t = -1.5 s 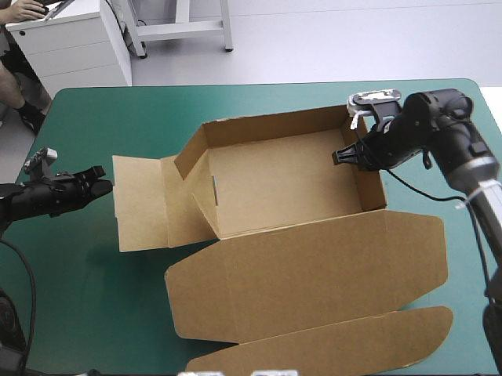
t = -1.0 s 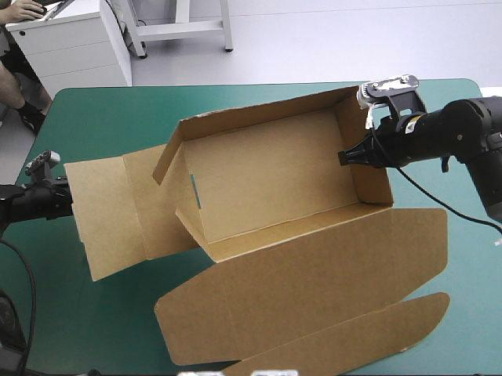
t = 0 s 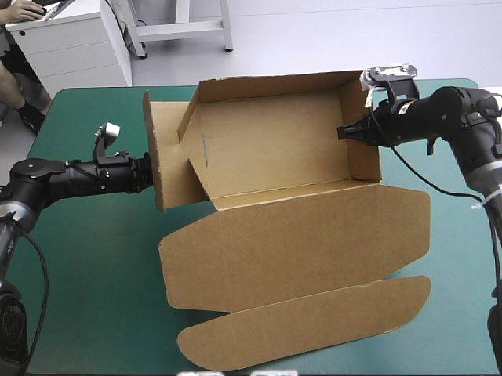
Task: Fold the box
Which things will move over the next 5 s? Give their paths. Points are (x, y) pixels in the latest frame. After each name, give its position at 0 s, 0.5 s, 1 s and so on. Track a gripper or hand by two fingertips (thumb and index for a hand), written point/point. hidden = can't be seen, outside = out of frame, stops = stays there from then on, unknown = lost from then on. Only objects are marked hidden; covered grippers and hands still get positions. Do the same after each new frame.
brown cardboard box: (287, 215) (293, 216) (299, 218) (304, 219) (292, 218) (283, 222) (279, 234) (275, 246) (271, 254) (268, 259) (265, 264)
left gripper: (179, 166)/(178, 172) (197, 161)/(196, 166) (214, 155)/(213, 161) (232, 150)/(231, 156) (224, 144)/(222, 148) (219, 143)/(214, 145) (217, 149)/(209, 150) (216, 156)/(204, 156) (216, 166)/(202, 165) (218, 179)/(203, 177) (220, 193)/(205, 189)
right gripper: (350, 135)/(360, 134) (353, 136)/(363, 135) (357, 136)/(366, 136) (360, 137)/(369, 136) (349, 138)/(359, 137) (342, 141)/(351, 140) (338, 149)/(348, 149) (335, 157)/(346, 157) (329, 168)/(341, 167) (321, 181)/(336, 178) (313, 193)/(331, 189)

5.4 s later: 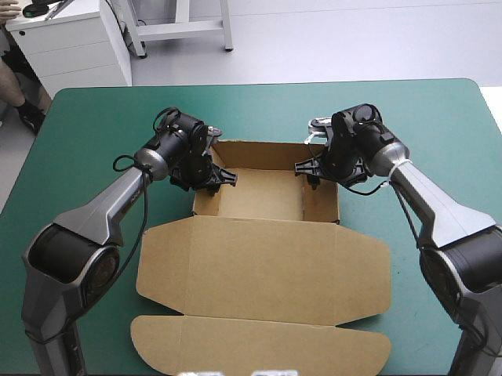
brown cardboard box: (264, 265) (264, 265) (264, 265) (264, 265) (264, 265) (262, 266) (296, 225) (384, 205) (418, 215) (427, 218) (428, 216)
left gripper: (213, 193)/(197, 189) (208, 124)/(203, 124) (149, 128)/(143, 129) (132, 191)/(127, 192) (115, 255)/(110, 255) (108, 281)/(103, 282) (107, 281)/(103, 282) (109, 274)/(105, 273) (110, 265)/(106, 264) (110, 261)/(105, 260) (112, 256)/(107, 255)
right gripper: (313, 188)/(333, 185) (324, 164)/(356, 163) (329, 162)/(360, 160) (323, 174)/(352, 172) (318, 186)/(344, 183) (322, 192)/(335, 190) (361, 154)/(369, 154) (464, 143)/(472, 145) outside outside outside
human hand: (11, 1)/(19, 3) outside outside outside outside (9, 3)/(17, 7) (24, 1)/(33, 7) (34, 2)/(42, 7) stops

